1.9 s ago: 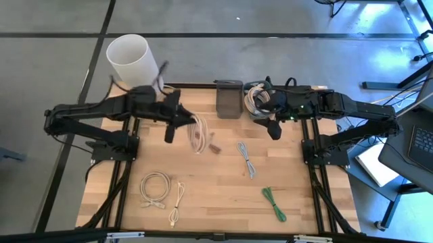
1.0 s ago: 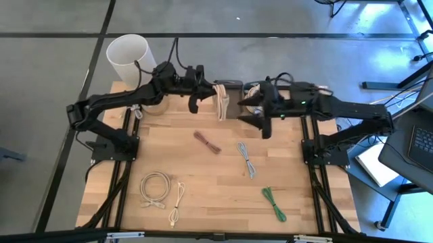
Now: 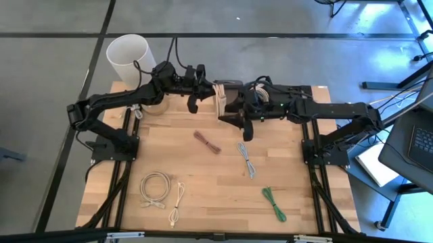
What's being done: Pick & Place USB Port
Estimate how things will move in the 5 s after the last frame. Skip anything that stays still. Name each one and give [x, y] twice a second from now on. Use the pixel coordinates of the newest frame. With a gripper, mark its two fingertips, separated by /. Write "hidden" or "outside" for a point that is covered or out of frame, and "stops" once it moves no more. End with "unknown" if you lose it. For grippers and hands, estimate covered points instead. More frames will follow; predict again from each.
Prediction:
thick white coiled cable: [220, 101] [219, 102] [223, 102] [247, 92] [265, 90] [262, 95] [261, 97] stops
robot's left gripper: [221, 89]/[221, 91] [221, 89]/[221, 91] [223, 88]/[221, 96] [217, 87]/[214, 98] [217, 89]/[213, 100] [217, 89]/[213, 100] [217, 90]/[213, 100] [217, 90]/[213, 101] [217, 91]/[213, 101] [213, 115]/[208, 123] [197, 142]/[194, 150]
robot's right gripper: [218, 118]/[218, 111] [217, 118]/[217, 116] [217, 119]/[217, 117] [249, 103]/[249, 101] [262, 103]/[263, 102] [258, 104]/[259, 103] [255, 105]/[256, 104] [255, 102]/[256, 101] [251, 97]/[257, 90] [258, 117]/[256, 109] [257, 123]/[257, 122]

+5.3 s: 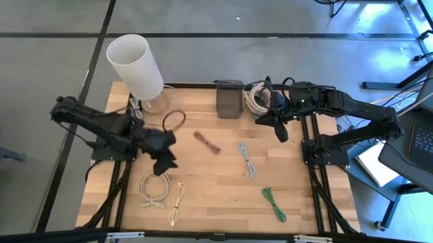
thick white coiled cable: [155, 189] [155, 189] [155, 189] [155, 192] [165, 193] [182, 174] [204, 140] [223, 125] [227, 114] stops
thin white bundled cable: [177, 205] [177, 205] [177, 205] [177, 205] [184, 204] [191, 204] stops
robot's left gripper: [175, 160]/[176, 167] [149, 168]/[151, 175] [152, 173]/[152, 180] [154, 176]/[154, 182] [156, 181]/[156, 181] [170, 160]/[170, 161] [189, 122]/[189, 122] [216, 114]/[216, 115] [217, 100]/[217, 100] stops
robot's right gripper: [256, 123]/[256, 123] [255, 123]/[255, 122] [254, 131]/[254, 125] [252, 133]/[252, 122] [251, 131]/[250, 121] [251, 131]/[251, 122] [247, 125]/[247, 116] [245, 121]/[244, 112] [246, 124]/[242, 115] [236, 127]/[233, 117] [228, 130]/[223, 122]

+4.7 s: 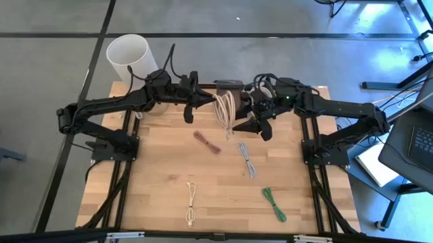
thick white coiled cable: [225, 112] [226, 112] [229, 109] [249, 95] [263, 83] [262, 91] [260, 96] stops
robot's left gripper: [216, 98]/[216, 98] [216, 99]/[216, 99] [216, 98]/[216, 100] [217, 95]/[215, 106] [213, 93]/[210, 105] [213, 95]/[210, 107] [213, 95]/[210, 107] [213, 95]/[210, 107] [213, 95]/[210, 107] [213, 95]/[210, 107] [206, 99]/[203, 111]
robot's right gripper: [233, 129]/[228, 120] [226, 128]/[221, 120] [223, 128]/[223, 126] [235, 115]/[235, 114] [253, 91]/[254, 90] [255, 94]/[256, 93] [256, 103]/[257, 102] [254, 102]/[255, 101] [250, 103]/[254, 98] [252, 92]/[257, 85] [258, 116]/[257, 111]

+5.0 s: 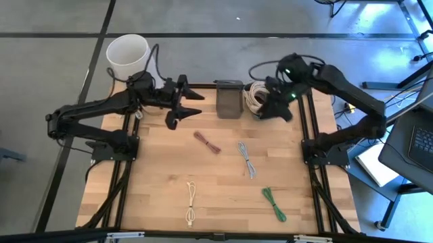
thin white bundled cable: [191, 204] [191, 204] [191, 204] [191, 204] [191, 204] [191, 204] [191, 204] [191, 204] [192, 202] [200, 181] [208, 146]
robot's left gripper: [204, 99]/[202, 111] [187, 118]/[182, 127] [186, 118]/[186, 128] [179, 145]/[180, 154] [182, 177]/[186, 185] [192, 189]/[201, 191] [184, 200]/[191, 201] [187, 199]/[196, 201] [192, 199]/[193, 199] [202, 183]/[202, 183] [205, 137]/[205, 137]
robot's right gripper: [259, 119]/[258, 113] [263, 153]/[263, 147] [259, 166]/[261, 161] [247, 161]/[248, 156] [260, 125]/[263, 119] [260, 115]/[263, 108] stops

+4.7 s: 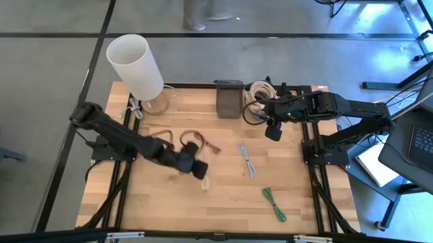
thin white bundled cable: [205, 169] [210, 132] [215, 94] [222, 85] [223, 89] [226, 94] [229, 100] stops
robot's left gripper: [206, 168]/[206, 168] [206, 116]/[206, 116] [214, 89]/[214, 89] [224, 86]/[224, 86] [224, 91]/[224, 91] [223, 95]/[223, 95] [223, 93]/[227, 94] [225, 106]/[227, 109] [198, 132]/[196, 140] [202, 131]/[198, 138] [204, 137]/[200, 143]

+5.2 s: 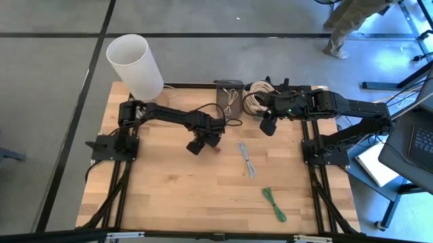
pink bundled cable: [207, 142] [208, 142] [212, 132] [224, 104] [232, 93] [231, 91] [226, 94] [226, 97] [227, 99] [229, 102] [229, 103]
robot's left gripper: [207, 137]/[203, 143] [206, 140]/[203, 144] [207, 135]/[206, 136] [226, 103]/[226, 104] [232, 92]/[232, 92] [233, 90]/[234, 90] [226, 93]/[226, 93] [225, 103]/[225, 103] [227, 101]/[228, 101] [230, 98]/[234, 98] [240, 78]/[242, 81]

